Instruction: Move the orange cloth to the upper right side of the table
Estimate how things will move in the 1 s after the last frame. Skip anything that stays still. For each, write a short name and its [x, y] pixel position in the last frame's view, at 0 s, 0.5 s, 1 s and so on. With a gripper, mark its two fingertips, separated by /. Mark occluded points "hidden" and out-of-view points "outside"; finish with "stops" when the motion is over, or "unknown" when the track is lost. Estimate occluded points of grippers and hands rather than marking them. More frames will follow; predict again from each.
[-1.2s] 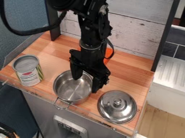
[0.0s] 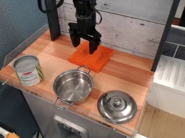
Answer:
orange cloth: [91, 56] [91, 56] [102, 60]
black robot gripper: [75, 47]/[91, 54] [77, 54]/[93, 60] [87, 60]/[103, 66]

